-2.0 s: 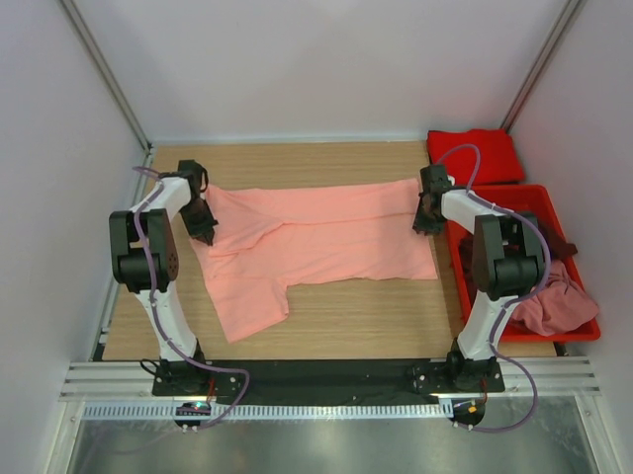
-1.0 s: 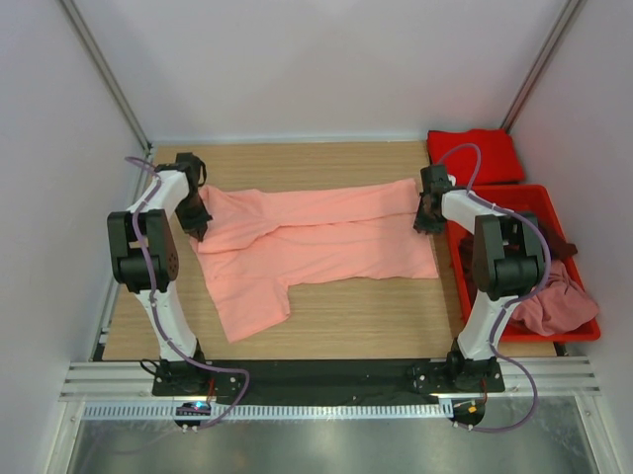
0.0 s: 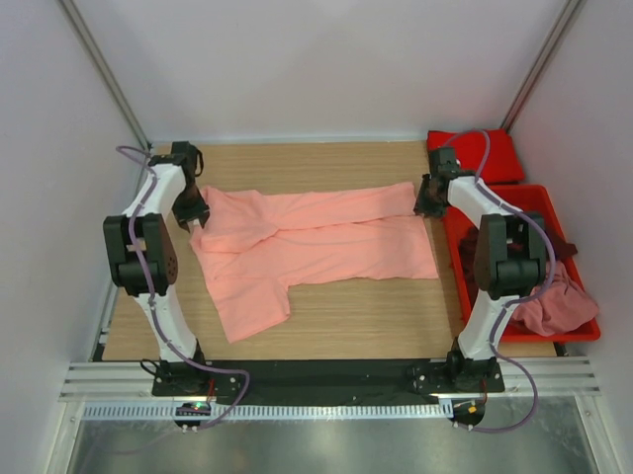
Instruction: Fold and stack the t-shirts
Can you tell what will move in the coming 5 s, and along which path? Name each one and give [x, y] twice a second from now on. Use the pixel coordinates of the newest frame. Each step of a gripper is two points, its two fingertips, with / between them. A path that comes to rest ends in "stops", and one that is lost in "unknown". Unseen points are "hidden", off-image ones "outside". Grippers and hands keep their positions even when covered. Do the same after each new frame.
robot's left gripper: [191, 230]/[202, 226] [207, 258]/[217, 253] [196, 196]/[211, 187] [205, 201]/[219, 193] [208, 194]/[215, 189] [208, 195]/[214, 192] [205, 185]/[205, 185] [200, 181]/[209, 174] [188, 207]/[202, 198] [204, 266]/[216, 257] [222, 298]/[235, 286]
robot's right gripper: [418, 213]/[425, 216] [416, 224]/[422, 226] [412, 214]/[420, 216] [408, 178]/[417, 180] [402, 185]/[411, 188] [404, 184]/[412, 188] [413, 182]/[413, 182] [414, 180]/[420, 183] [421, 179]/[429, 182] [393, 221]/[403, 223] [393, 231]/[402, 233]

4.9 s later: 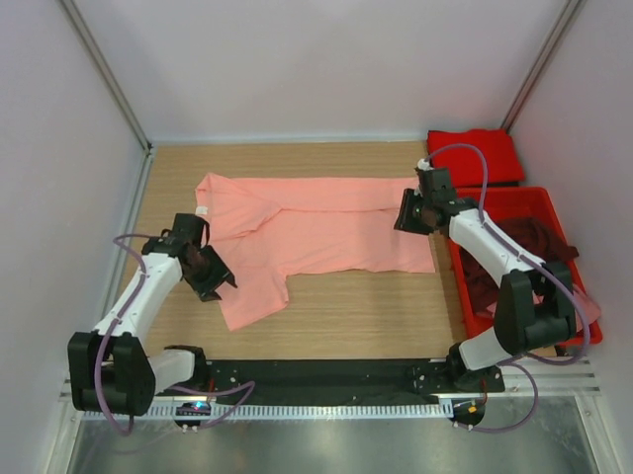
salmon pink t-shirt: [304, 235] [304, 235] [304, 235] [304, 234] [305, 233] [305, 233] [305, 233] [305, 232] [306, 232] [307, 227] [310, 218]
robot's left gripper: [222, 297]/[235, 285] [219, 319]/[229, 306] [220, 328]/[230, 315] [230, 322]/[230, 322] [221, 303]/[221, 303] [219, 296]/[219, 296] [218, 295]/[218, 295] [216, 290]/[216, 290] [208, 283]/[208, 283] [206, 271]/[206, 271] [197, 232]/[197, 232]
robot's right gripper: [395, 227]/[404, 228] [389, 234]/[398, 235] [388, 234]/[397, 236] [389, 235]/[398, 237] [405, 252]/[416, 256] [425, 264]/[435, 273] [428, 264]/[437, 273] [429, 270]/[435, 275] [438, 271]/[438, 271] [434, 262]/[434, 262] [427, 226]/[427, 226]

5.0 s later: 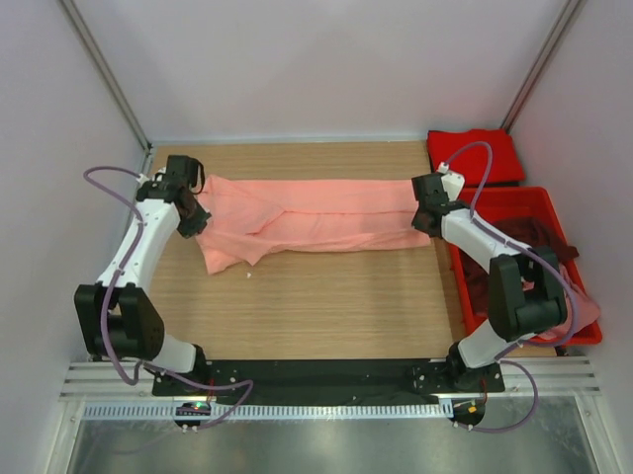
robot's left gripper: [197, 231]/[197, 231] [210, 211]/[210, 211] [214, 202]/[214, 202] [214, 202]/[214, 202] [213, 203]/[213, 203] [212, 206]/[212, 206] [202, 200]/[212, 195] [191, 231]/[206, 223] [208, 265]/[223, 255] [203, 257]/[217, 248] [198, 251]/[198, 251]
robot's right gripper: [427, 226]/[427, 226] [425, 216]/[425, 216] [427, 221]/[427, 221] [428, 216]/[428, 216] [428, 214]/[428, 214] [425, 209]/[427, 210] [423, 205]/[437, 210] [418, 229]/[432, 235] [420, 236]/[433, 241] [424, 235]/[433, 238] [428, 239]/[428, 239]

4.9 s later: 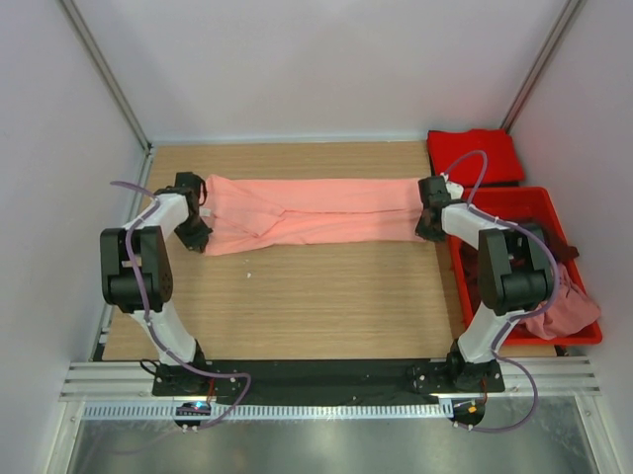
salmon pink t-shirt: [310, 213] [310, 216] [311, 216] [311, 217] [309, 220] [304, 229] stops
robot's left gripper: [200, 251]/[200, 251] [193, 250]/[199, 246] [205, 265]/[213, 259] [206, 256]/[214, 248] [200, 253]/[200, 253] [183, 261]/[188, 258] [196, 221]/[206, 214] [223, 236]/[233, 227] stops
robot's right gripper: [428, 238]/[428, 238] [430, 251]/[430, 251] [430, 250]/[430, 250] [430, 250]/[430, 250] [429, 253]/[429, 253] [421, 274]/[424, 276] [424, 250]/[433, 253] [424, 250]/[433, 253] [427, 246]/[437, 249] stops

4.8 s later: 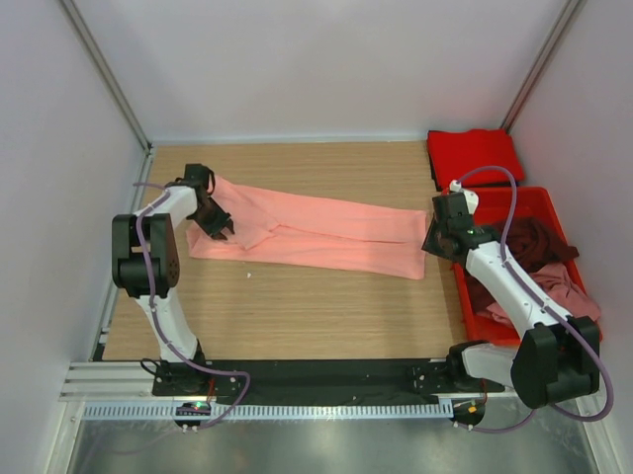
robot's left gripper: [227, 237]/[232, 232] [230, 235]/[236, 230] [229, 234]/[235, 230] [231, 235]/[235, 232] [233, 234]/[234, 233] [233, 229]/[233, 229] [240, 204]/[240, 204] [251, 202]/[251, 202] [258, 200]/[258, 200] [259, 198]/[265, 194] [240, 218]/[240, 218]

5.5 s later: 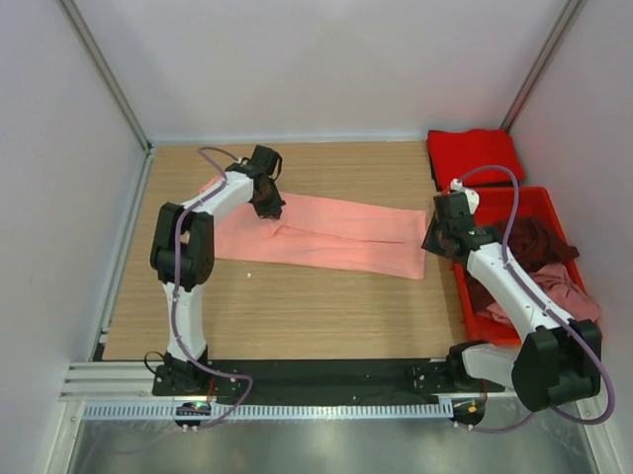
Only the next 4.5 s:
robot's left gripper: [277, 217]/[277, 217] [237, 211]/[238, 210] [212, 245]/[213, 245] [207, 213]/[210, 212] [208, 197]/[216, 192] [214, 203]/[222, 199] [201, 203]/[212, 197] [271, 271]/[284, 266] [311, 285]/[324, 278] [337, 299]/[349, 291]
robot's right gripper: [428, 244]/[438, 247] [414, 250]/[423, 252] [412, 267]/[419, 269] [402, 282]/[410, 285] [373, 274]/[382, 275] [355, 294]/[365, 293] [364, 269]/[379, 270] [386, 255]/[400, 256] [396, 237]/[411, 239] [398, 248]/[409, 251]

